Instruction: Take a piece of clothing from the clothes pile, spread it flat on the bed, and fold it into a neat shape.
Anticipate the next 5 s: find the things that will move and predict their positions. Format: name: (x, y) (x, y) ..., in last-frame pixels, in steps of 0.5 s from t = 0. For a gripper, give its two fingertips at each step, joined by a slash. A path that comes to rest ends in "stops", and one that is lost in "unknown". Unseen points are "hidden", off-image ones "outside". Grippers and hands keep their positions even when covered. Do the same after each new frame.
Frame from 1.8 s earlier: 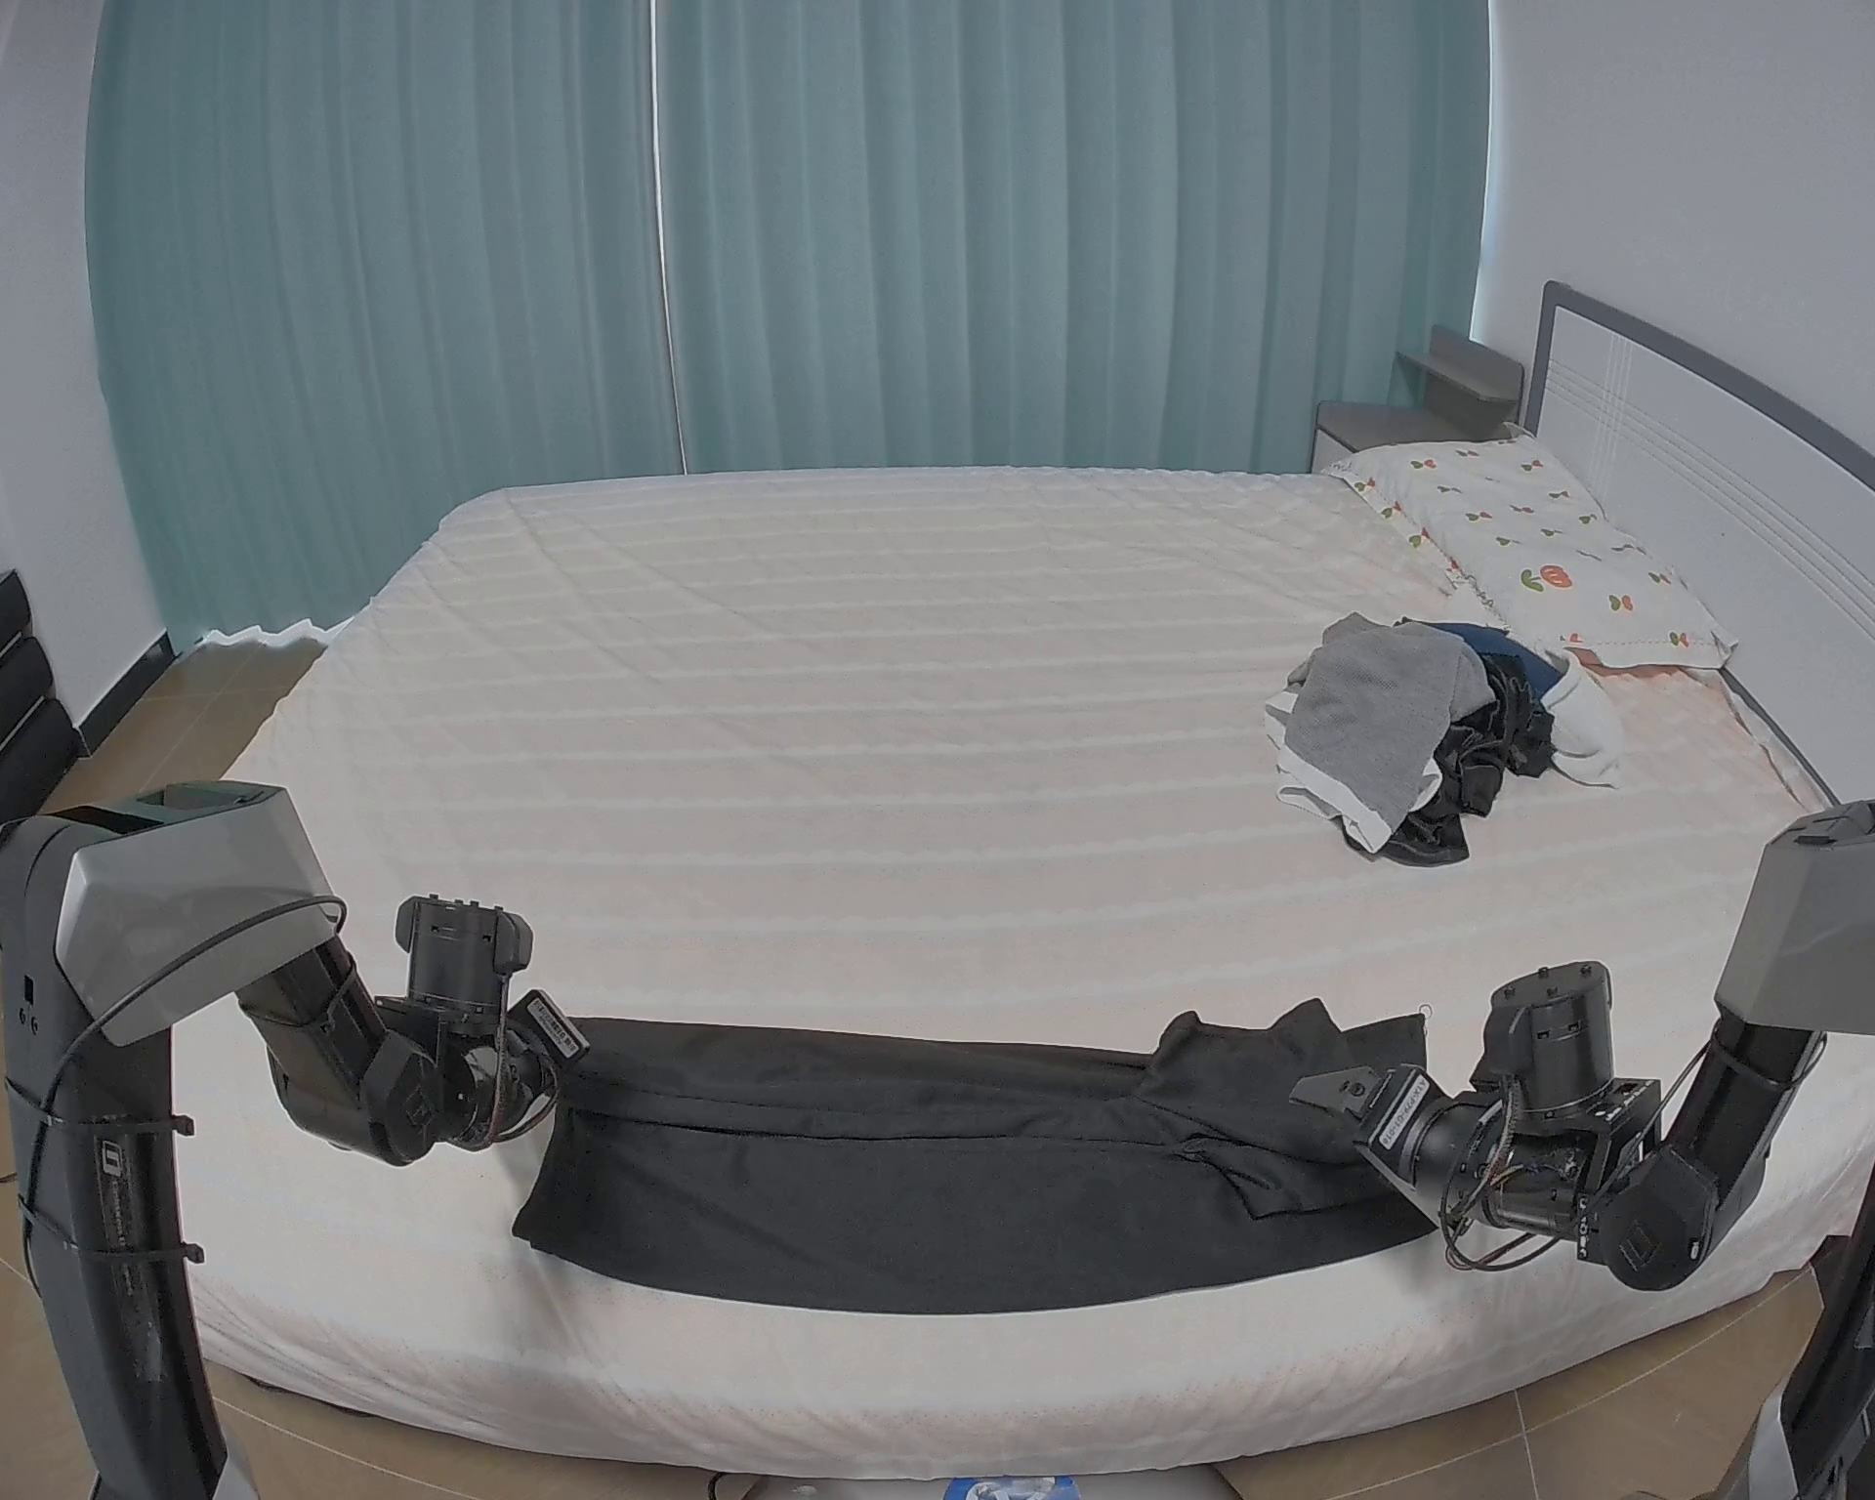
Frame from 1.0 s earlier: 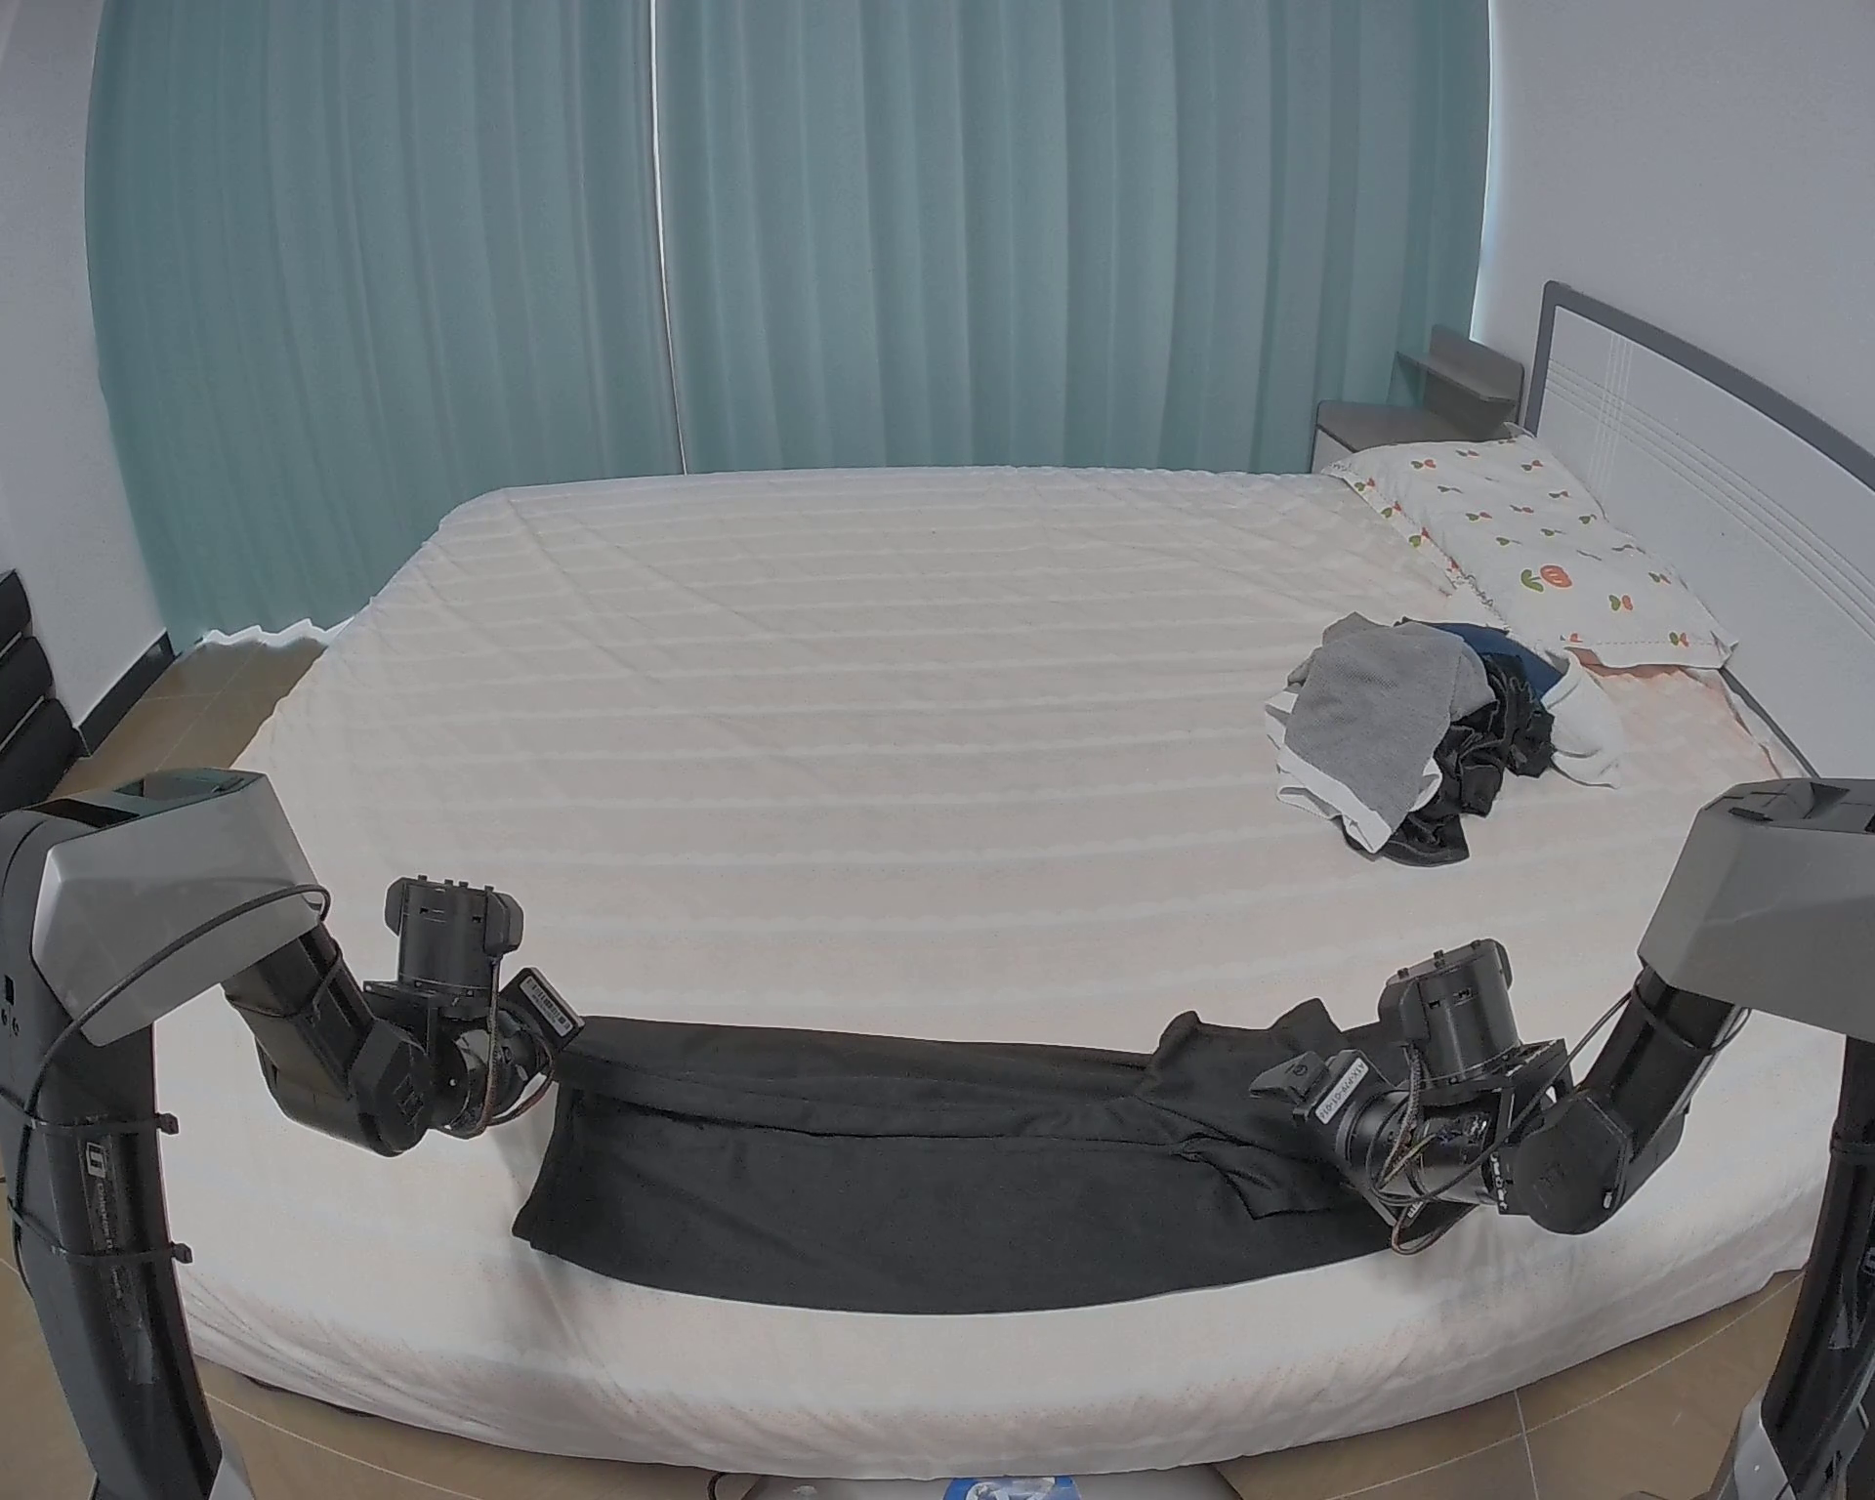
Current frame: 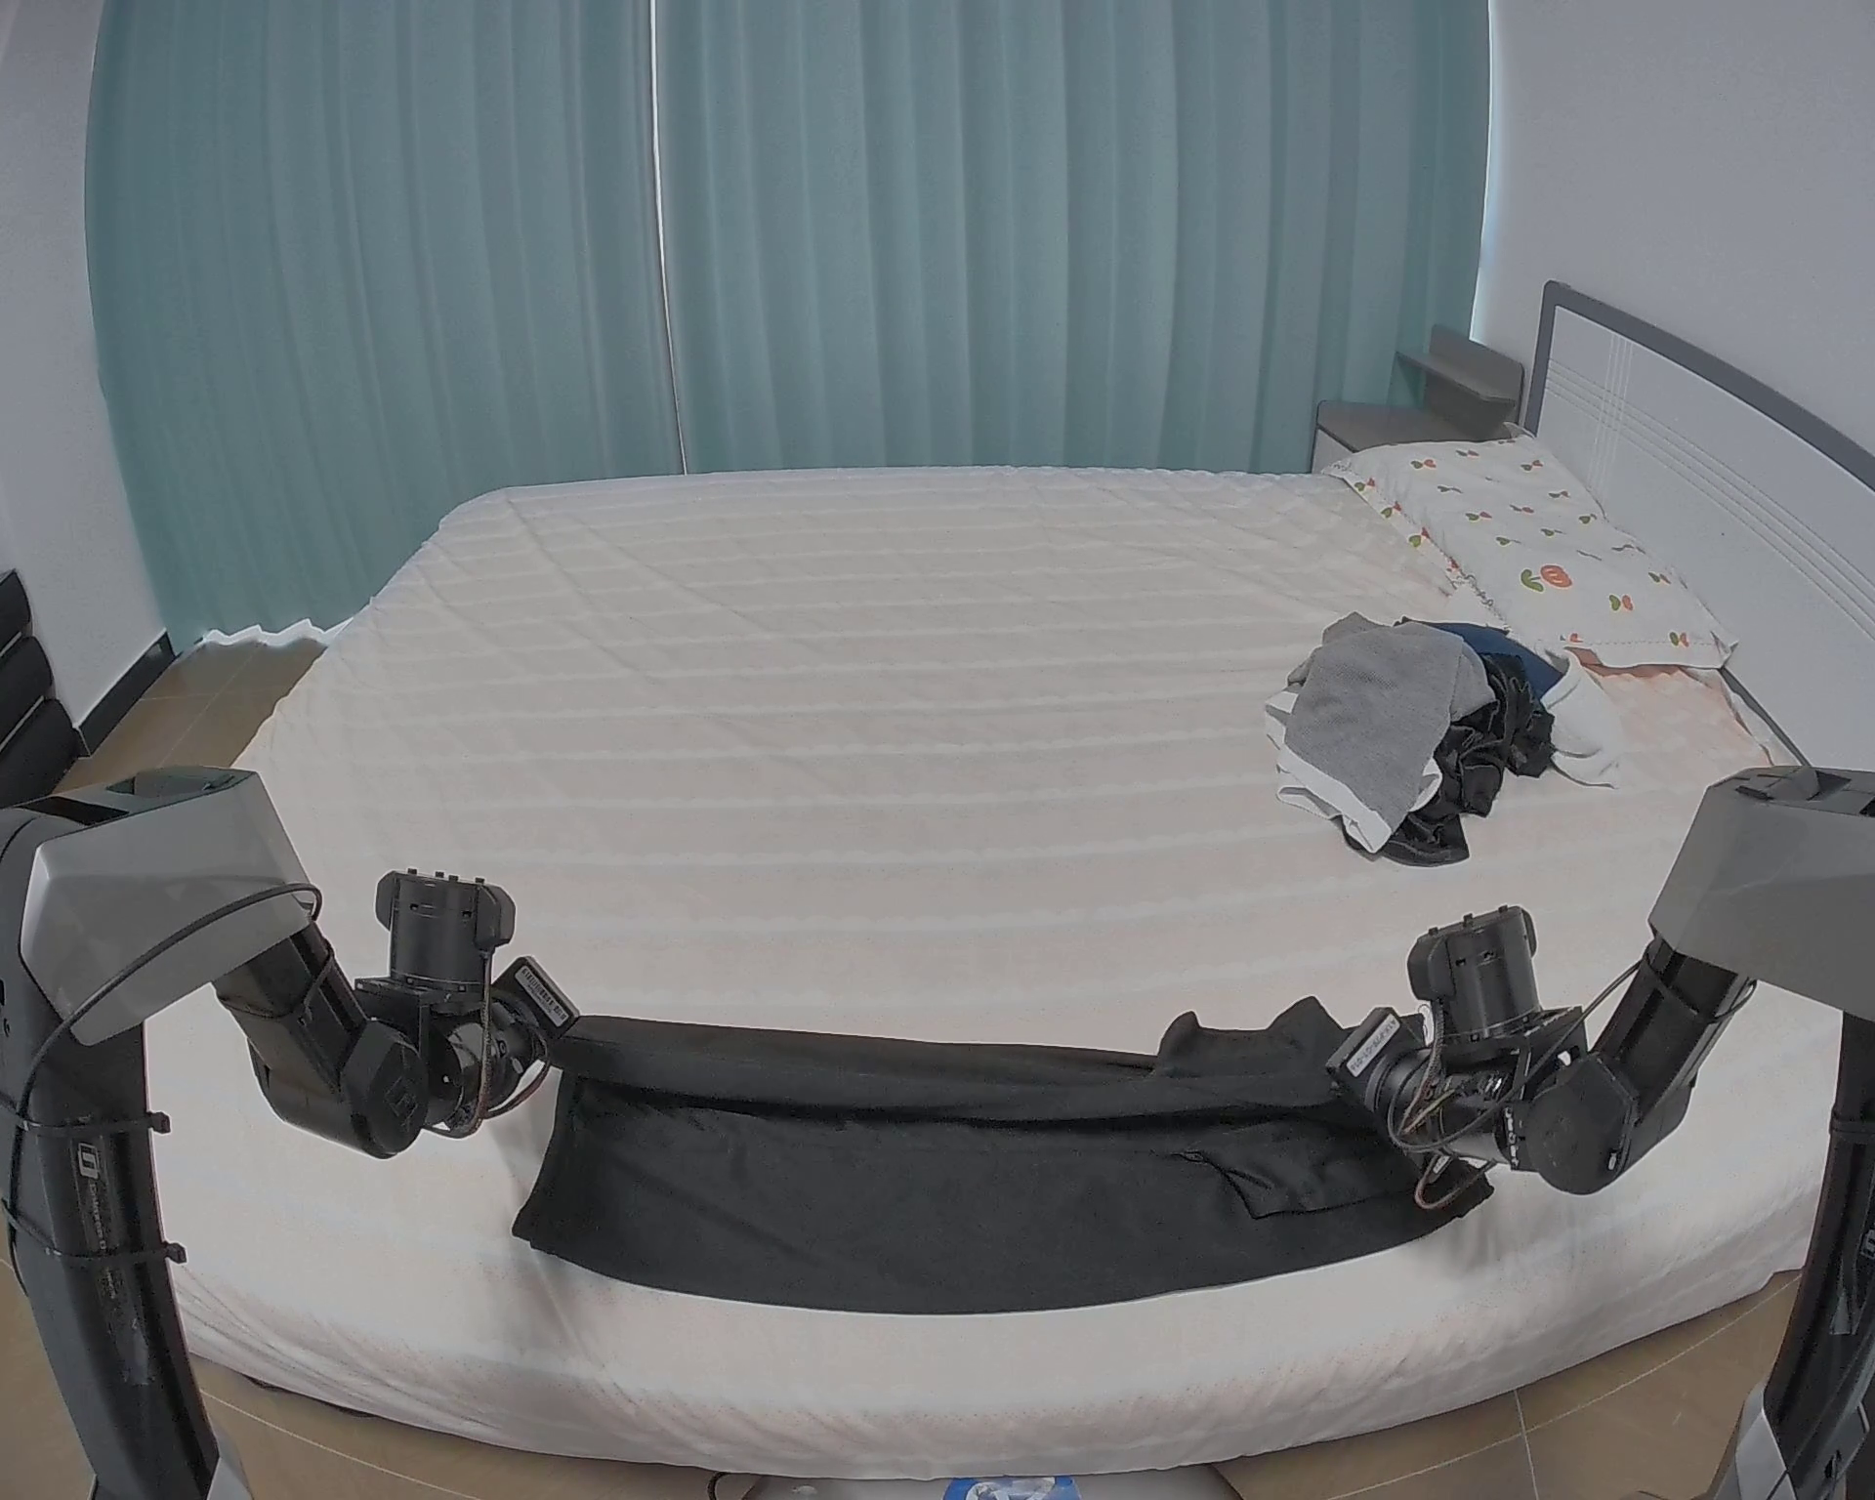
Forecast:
black shirt: (996, 1157) (992, 1130) (990, 1112) (988, 1109) (990, 1125) (995, 1149) stops
robot's left gripper: (531, 1022)/(537, 1016) (536, 941)/(541, 935) (533, 922)/(538, 917) (531, 916)/(536, 910) (529, 957)/(534, 952) (539, 1031)/(545, 1028) (544, 1091)/(550, 1088) (496, 1129)/(599, 1080) (478, 1031)/(576, 968) (529, 1034)/(622, 972) (571, 1048)/(629, 1011)
robot's right gripper: (1345, 1068)/(1349, 1072) (1337, 930)/(1341, 935) (1325, 868)/(1329, 873) (1342, 875)/(1346, 880) (1355, 941)/(1360, 945) (1363, 1034)/(1367, 1037) (1365, 1113)/(1370, 1116) (1321, 1076)/(1416, 1126) (1404, 988)/(1475, 1066) (1395, 979)/(1458, 1058) (1379, 978)/(1441, 1054)

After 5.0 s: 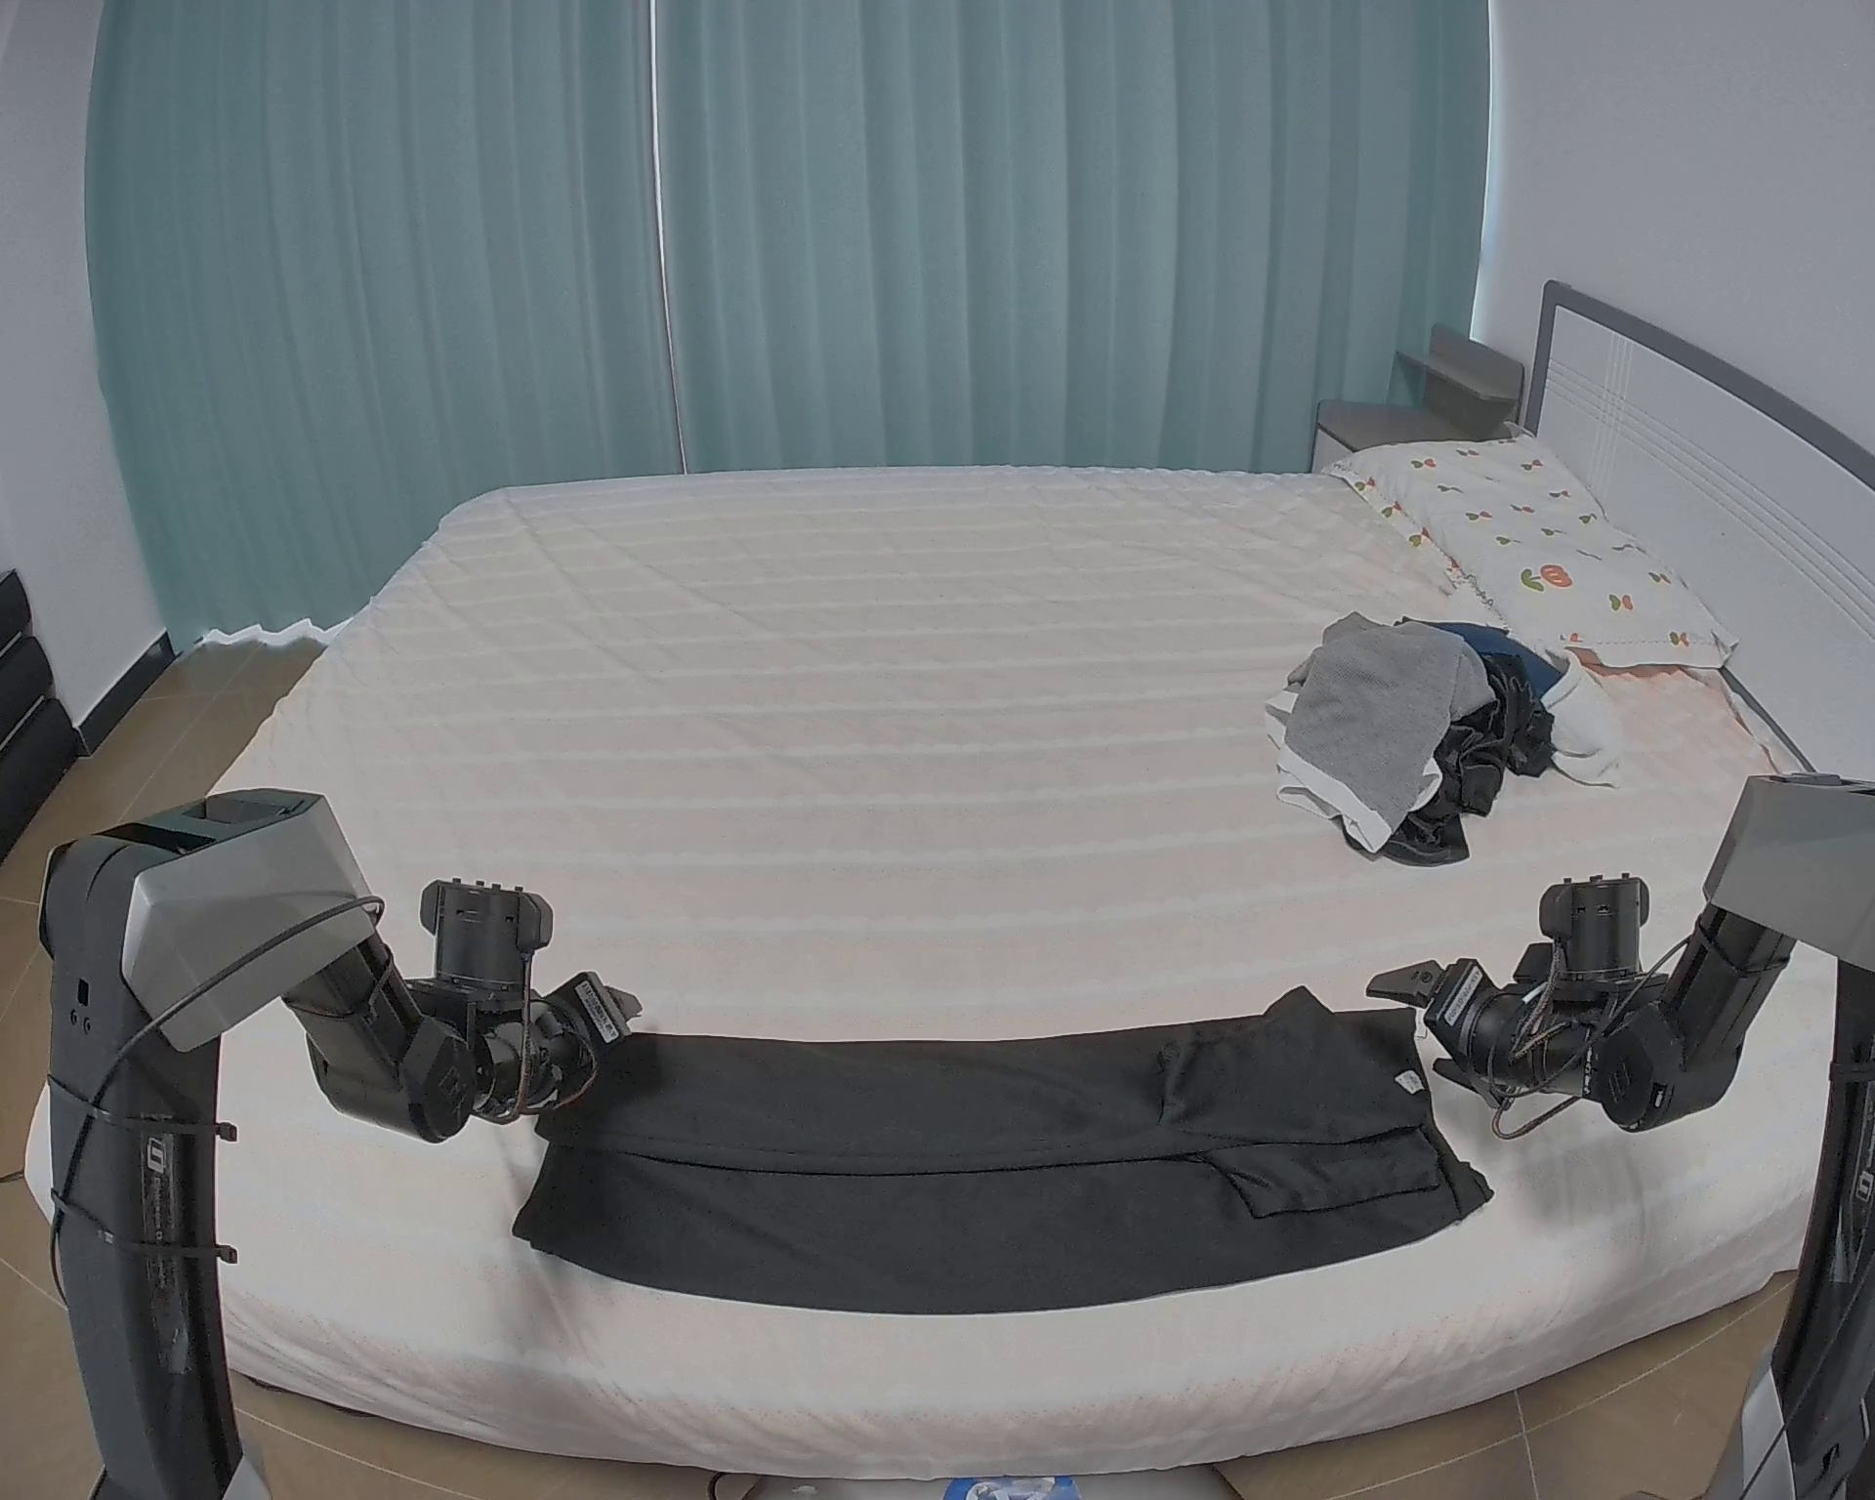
black shirt: (996, 1160) (996, 1160) (996, 1160) (996, 1160) (996, 1152) (996, 1137) (996, 1119) stops
robot's left gripper: (571, 1048)/(629, 1011) (595, 1038)/(600, 1034) (594, 1042)/(599, 1037) (561, 1070)/(631, 1017) (522, 1068)/(612, 999) (521, 1092)/(619, 1036) (519, 1142)/(627, 1111) (538, 1192)/(544, 1191) (498, 1176)/(539, 1173) (499, 1098)/(607, 1057) (543, 1104)/(652, 1078)
robot's right gripper: (1379, 978)/(1441, 1054) (1372, 980)/(1421, 1039) (1412, 1003)/(1415, 1007) (1389, 964)/(1446, 1031) (1439, 953)/(1494, 1033) (1442, 955)/(1497, 1036) (1437, 961)/(1492, 1041) (1433, 963)/(1489, 1042) stops

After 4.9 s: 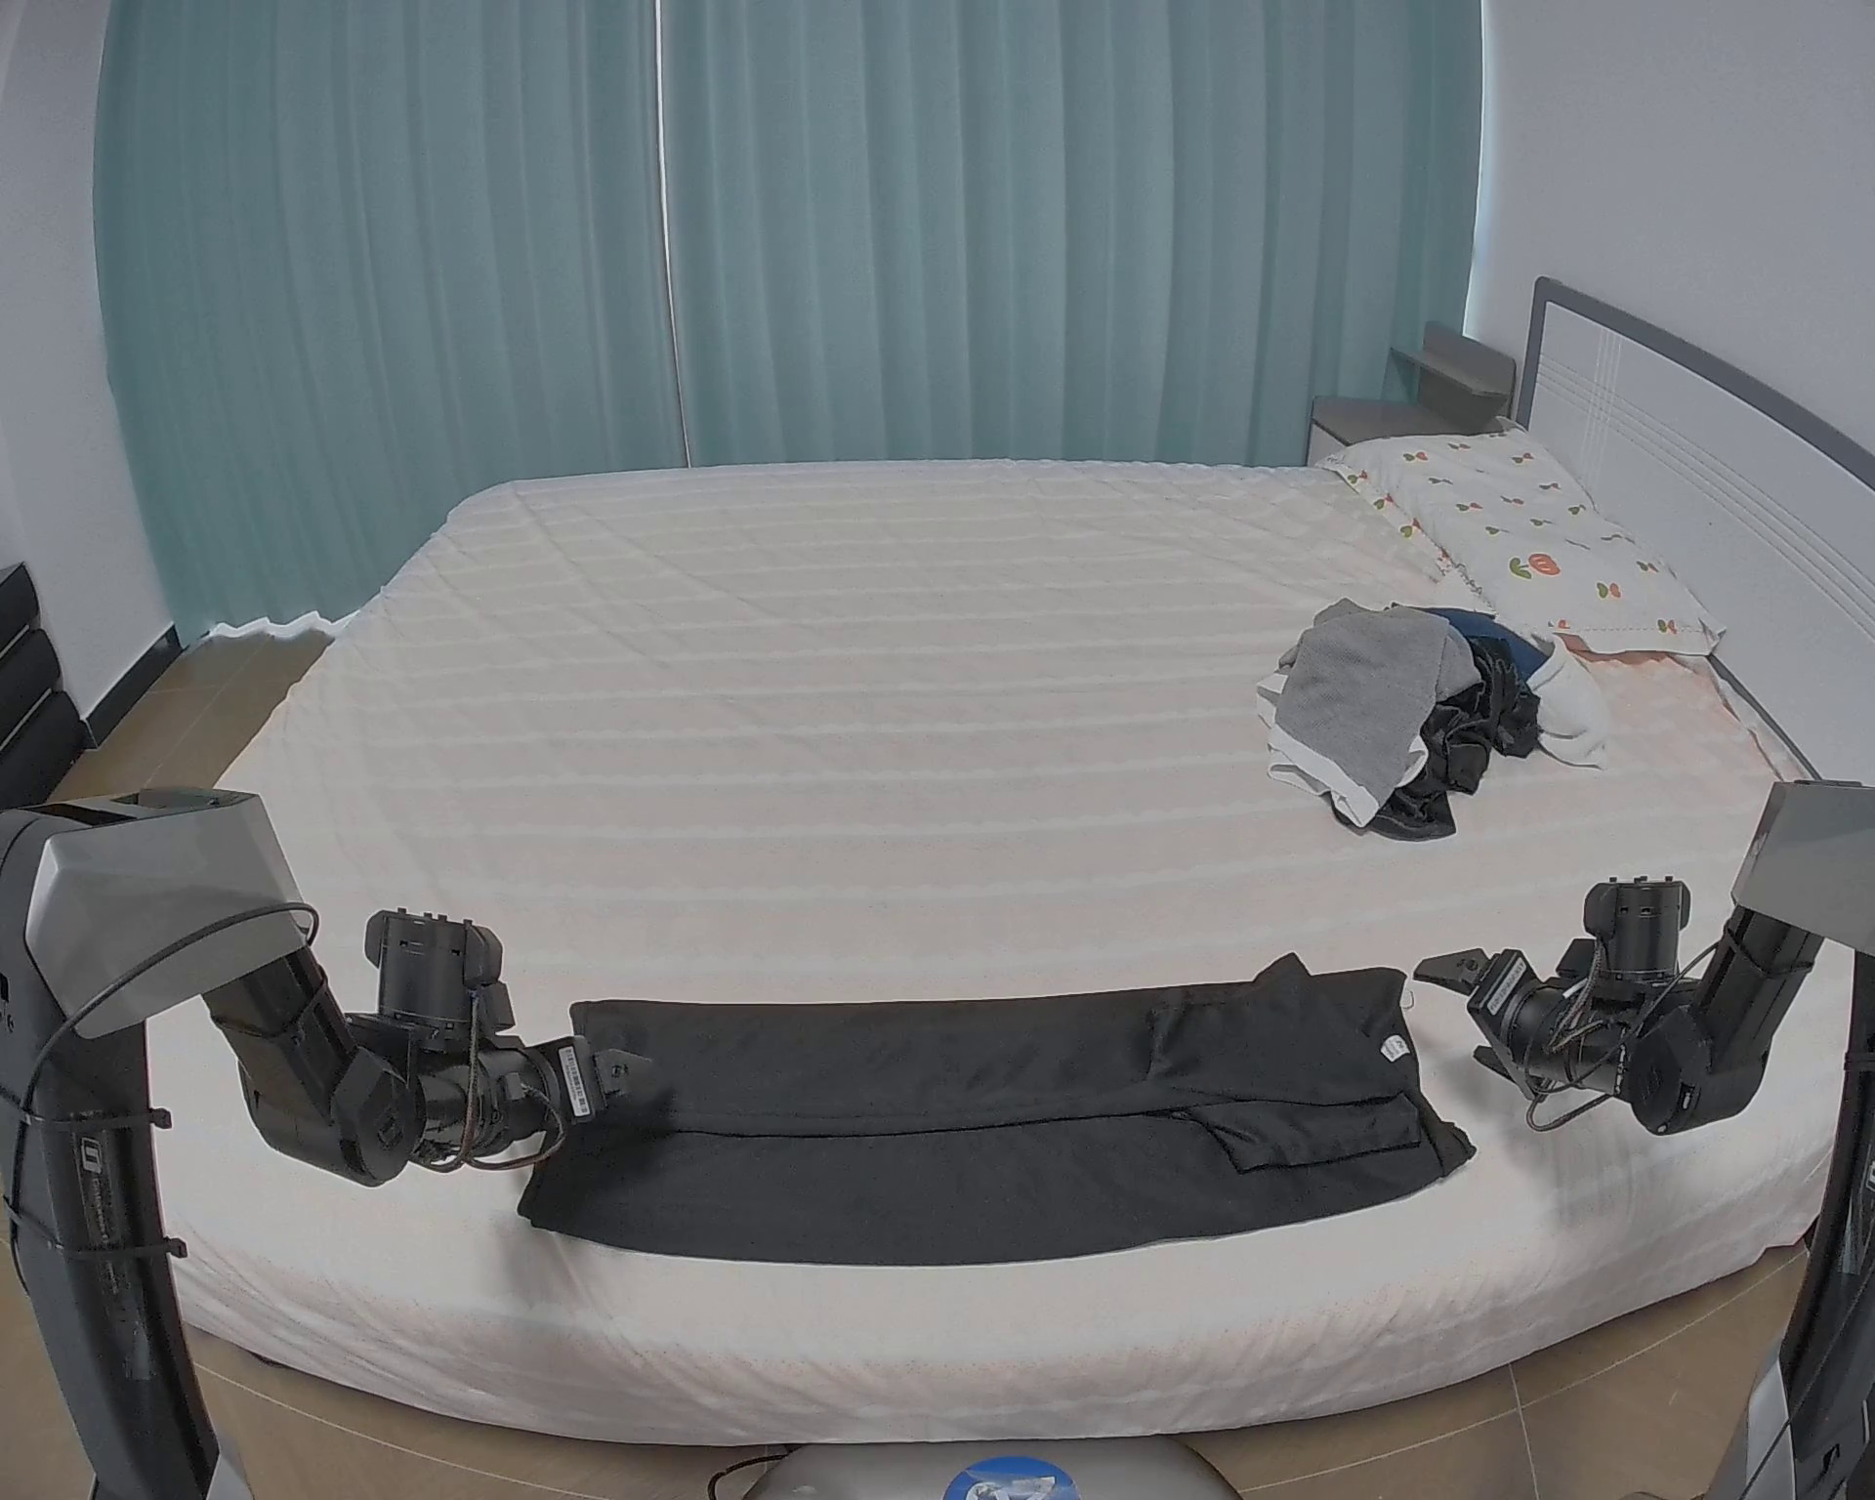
black shirt: (990, 1122) (990, 1122) (990, 1122) (990, 1122) (990, 1106) (990, 1080) (997, 1073) (978, 1074) (952, 1075) (872, 1077) (807, 1082)
robot's left gripper: (537, 1096)/(647, 1069) (556, 1104)/(663, 1079) (571, 1113)/(672, 1090) (609, 1099)/(618, 1098) (608, 1083)/(616, 1081) (611, 1038)/(619, 1035) (648, 1033)/(658, 1030) (670, 1022)/(680, 1019) (710, 1024)/(721, 1022) (773, 1022)/(784, 1020) (855, 1004)/(867, 1002)

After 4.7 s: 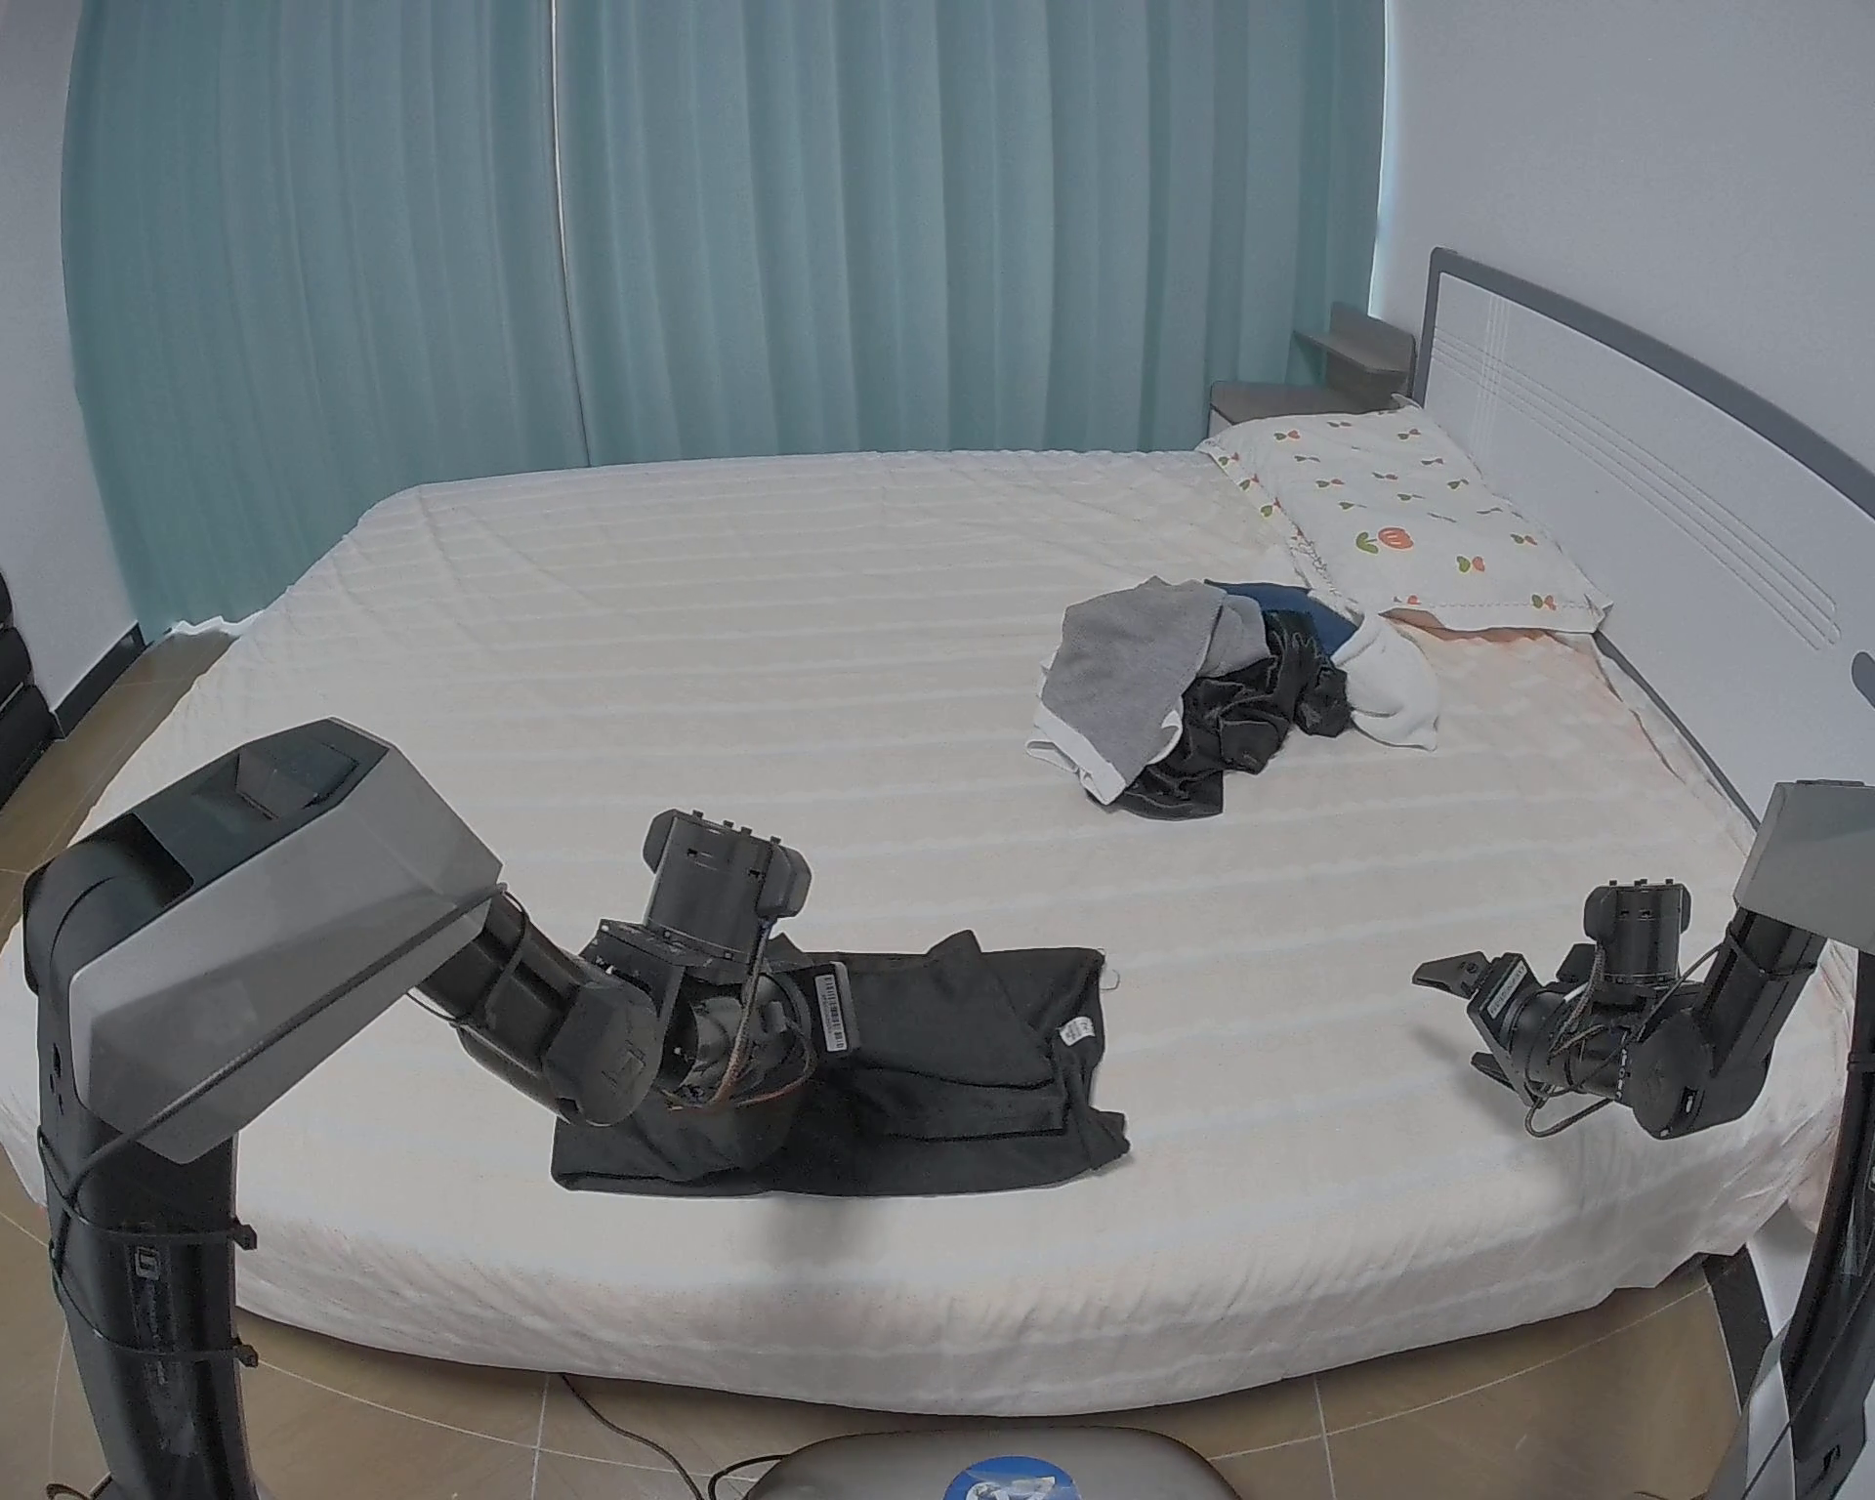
black shirt: (838, 1078) (786, 1085) (734, 1091) (724, 1093) (724, 1093) (756, 1093) (868, 1097) (979, 1104) (1022, 1111) stops
robot's left gripper: (812, 1013)/(823, 1011) (867, 1006)/(878, 1003) (832, 1043)/(942, 1009) (733, 1005)/(850, 931) (581, 1048)/(678, 960) (558, 1066)/(631, 962) (560, 1086)/(627, 978) (562, 1097)/(628, 989) (564, 1098)/(630, 991) stops
robot's right gripper: (1426, 967)/(1481, 1049) (1423, 970)/(1478, 1052) (1420, 974)/(1476, 1055) (1420, 978)/(1476, 1060) (1359, 976)/(1425, 1053) (1268, 991)/(1363, 1051) (1204, 964)/(1315, 1007) (1159, 959)/(1280, 979) (1119, 991)/(1243, 989) (1139, 1008)/(1259, 1004) (1233, 967)/(1344, 987)

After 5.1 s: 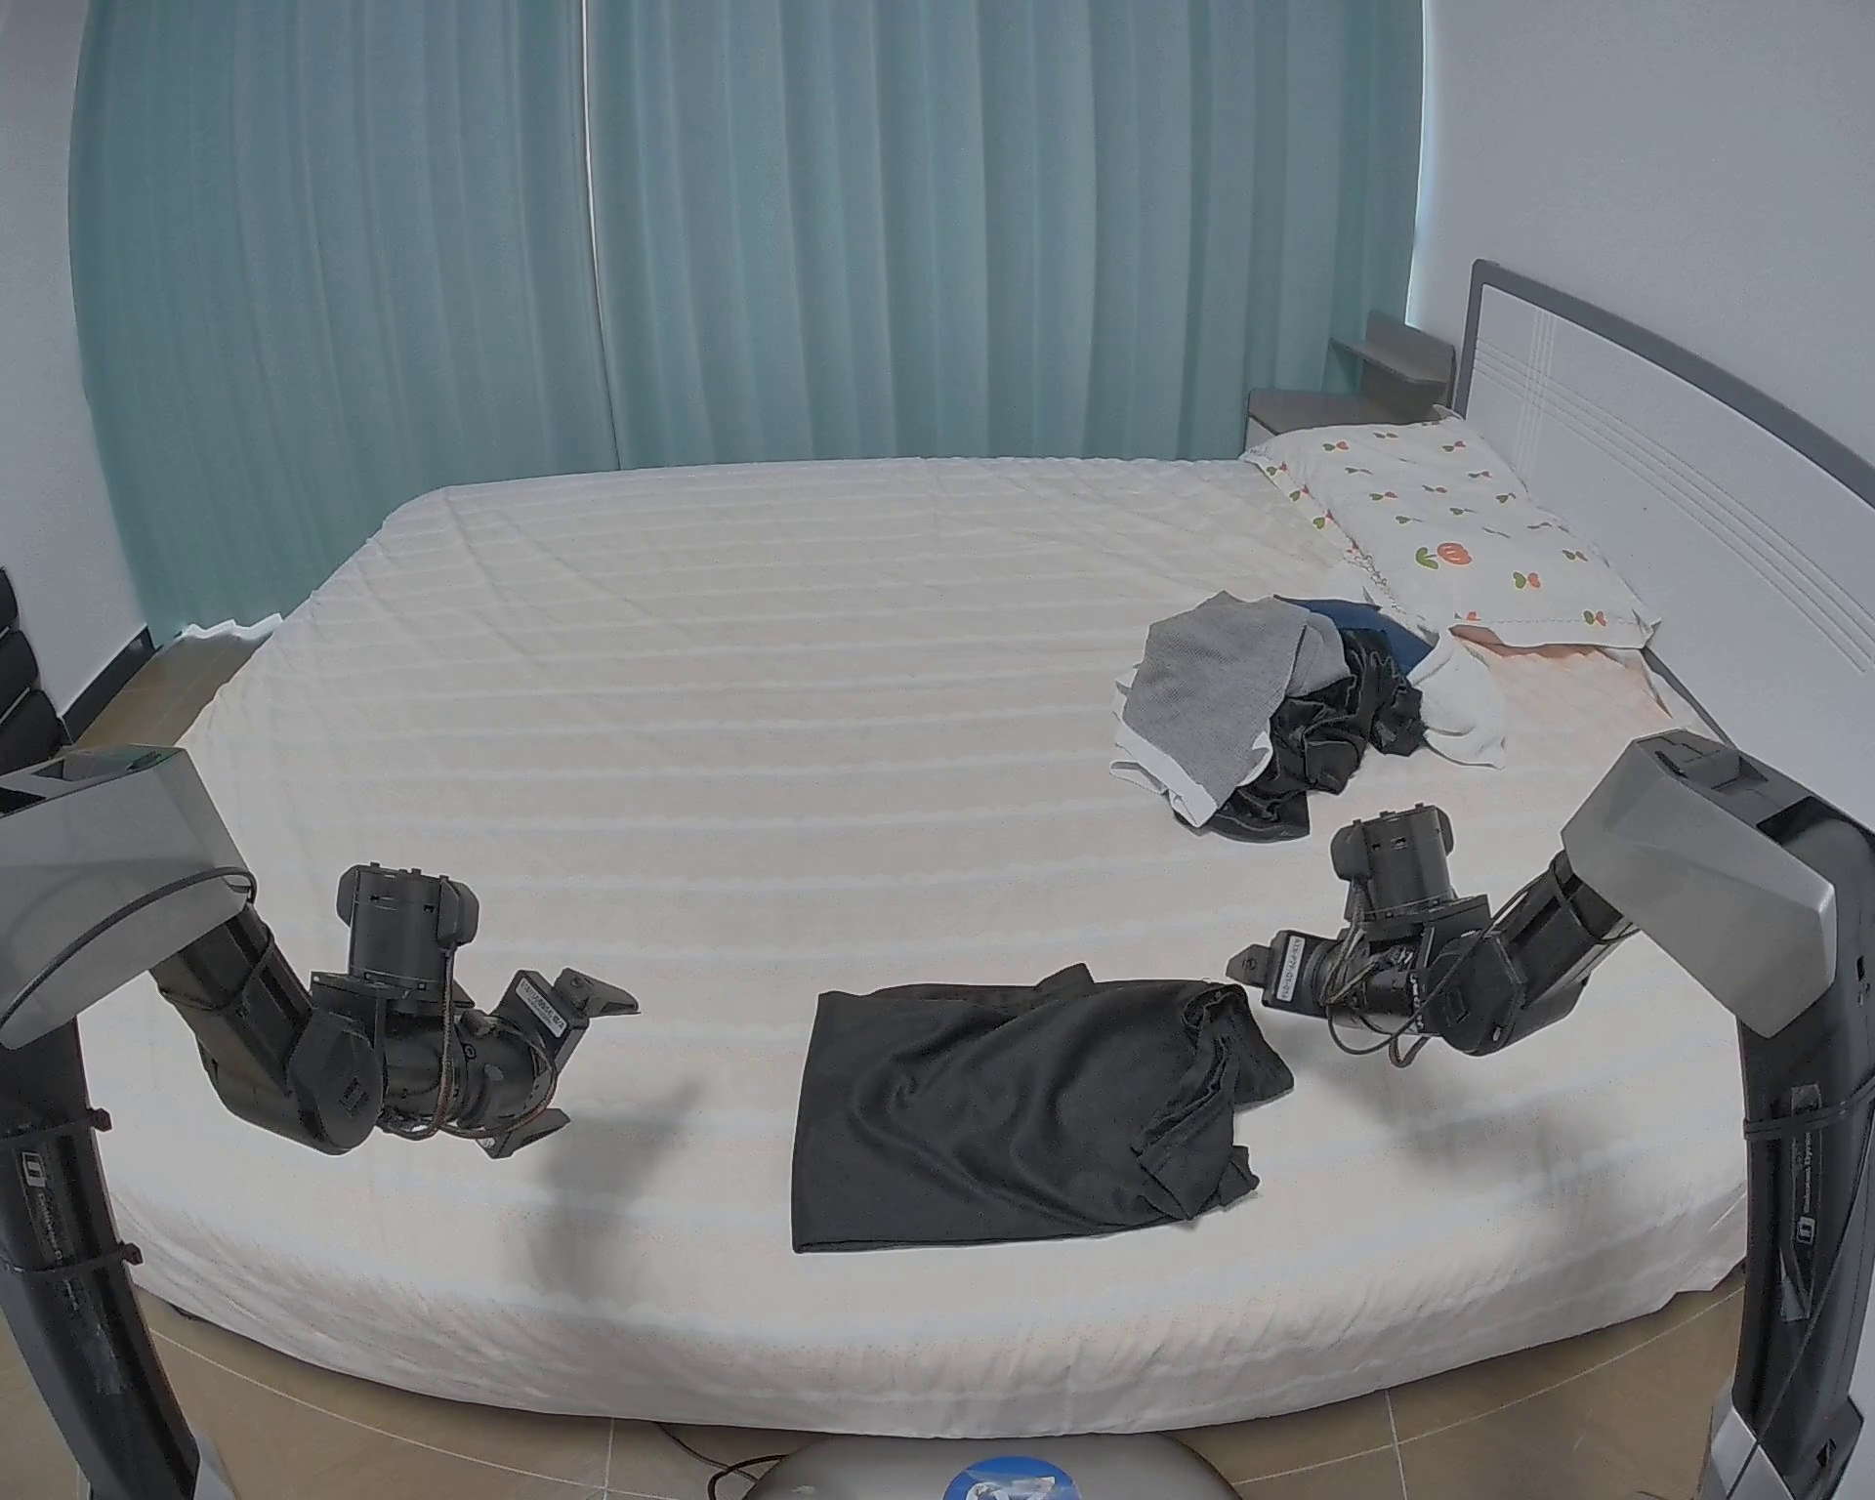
black shirt: (1028, 1116) (1028, 1116) (1028, 1116) (1030, 1116) (1034, 1116) (1037, 1116) (1038, 1123) (1040, 1153) stops
robot's right gripper: (1238, 953)/(1345, 982) (1199, 953)/(1306, 986) (1154, 1057)/(1277, 1054) (1137, 1109)/(1266, 1084) (1235, 1149)/(1362, 1119) (1320, 1128)/(1442, 1106) (1264, 992)/(1374, 1020) (1178, 977)/(1279, 1023) (1173, 991)/(1255, 1032) (1248, 999)/(1253, 1002) (1265, 999)/(1270, 1003)

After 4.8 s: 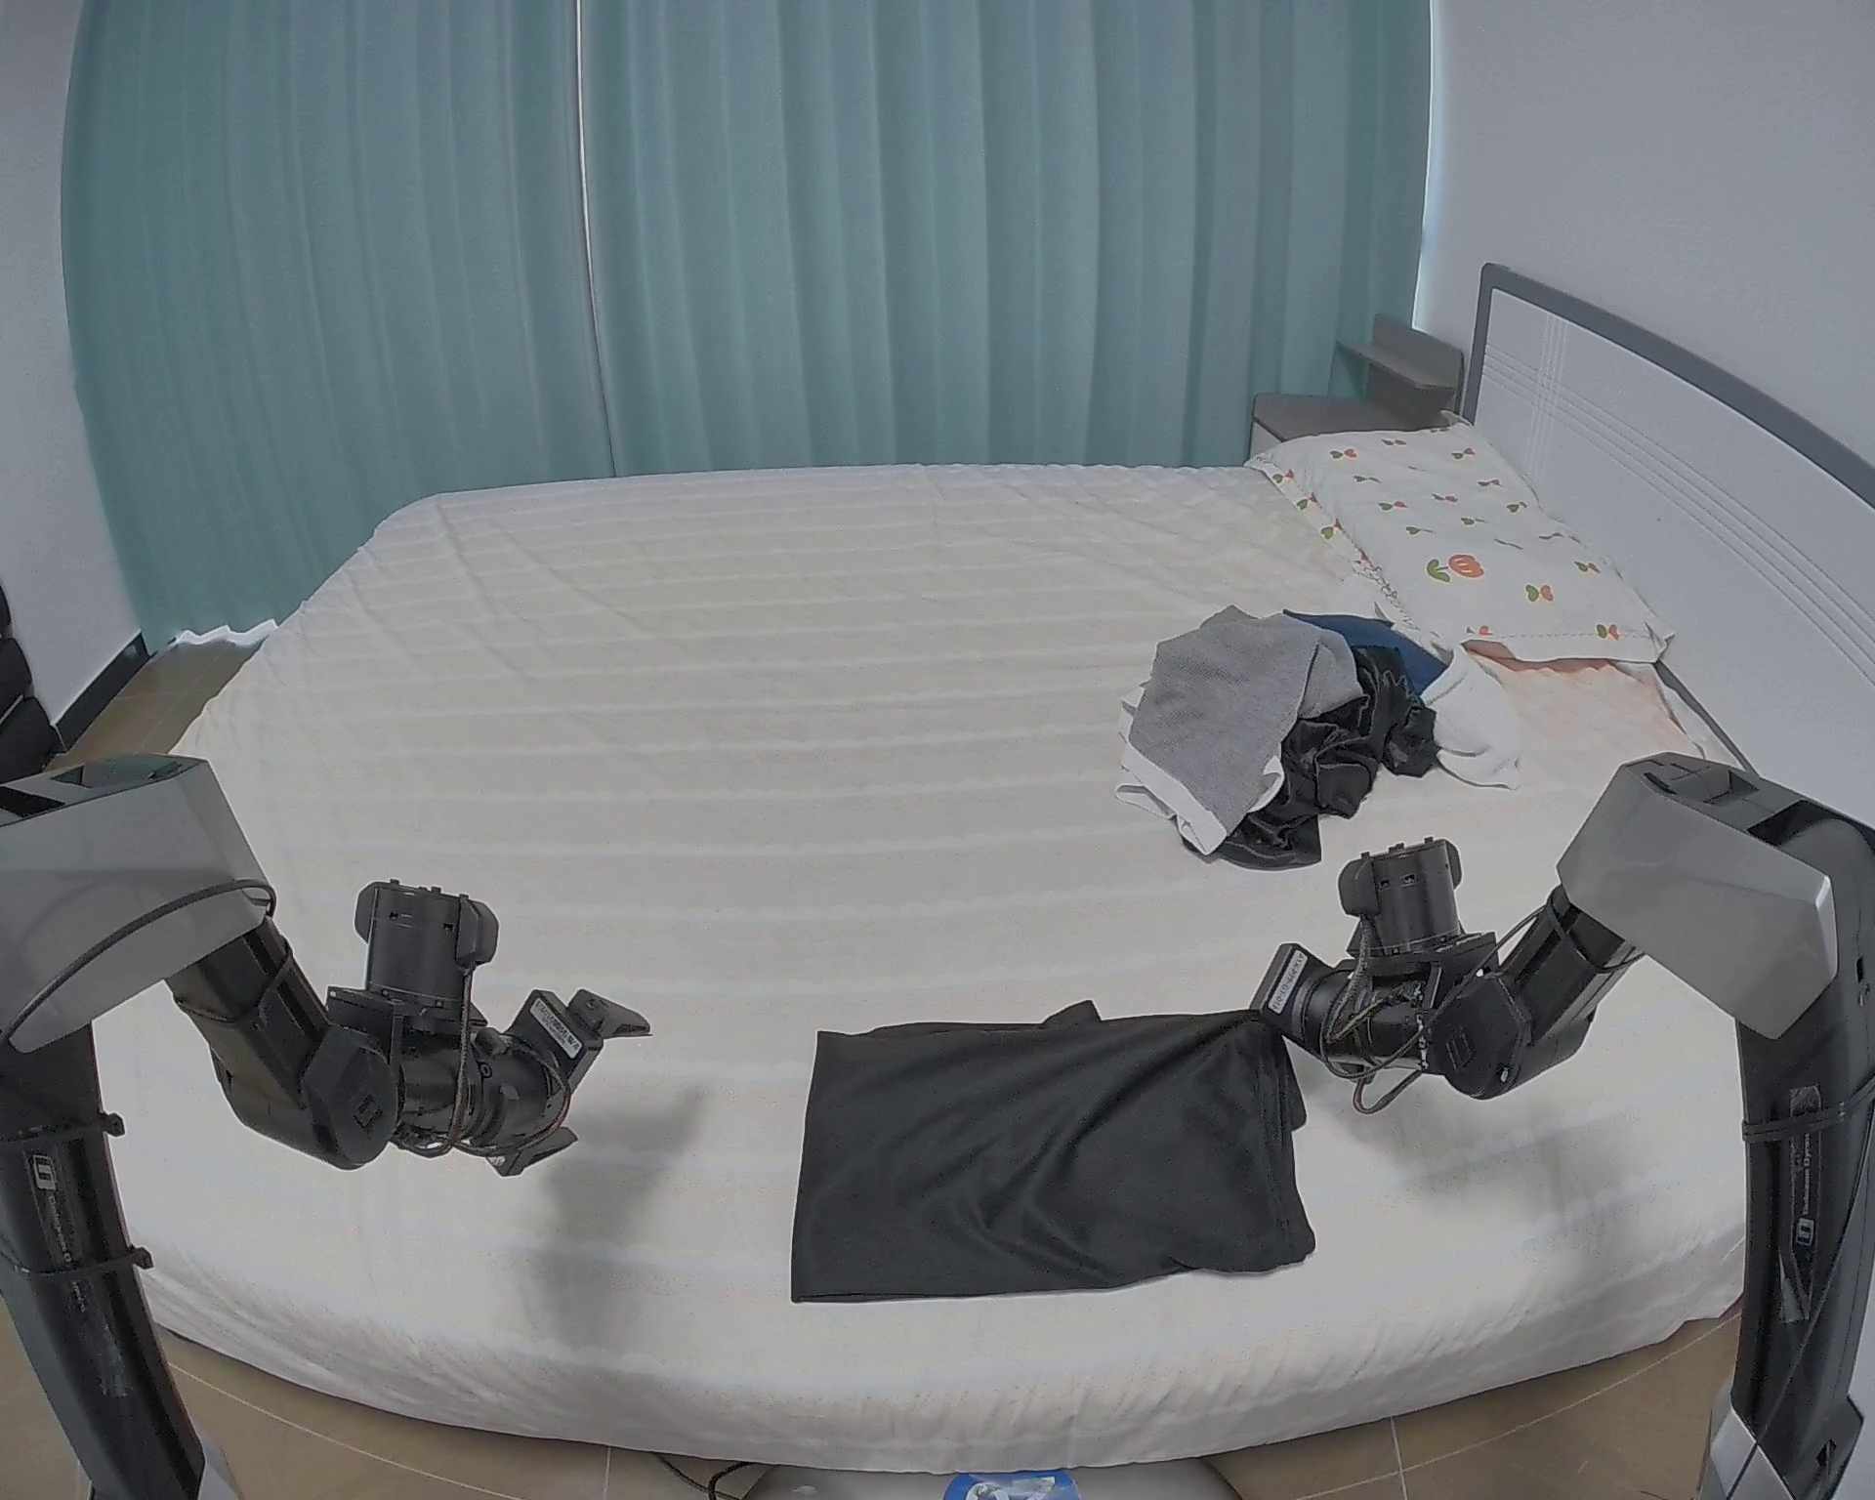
robot's right gripper: (1264, 1000)/(1269, 1003) (1242, 980)/(1290, 1015) (1234, 1065)/(1328, 1118) (1215, 1175)/(1313, 1210) (1274, 1221)/(1279, 1223) (1286, 1231)/(1291, 1232) (1293, 1244)/(1299, 1246) (1268, 1110)/(1360, 1151) (1241, 994)/(1325, 1048) (1273, 1020)/(1277, 1023) (1290, 1000)/(1294, 1004)

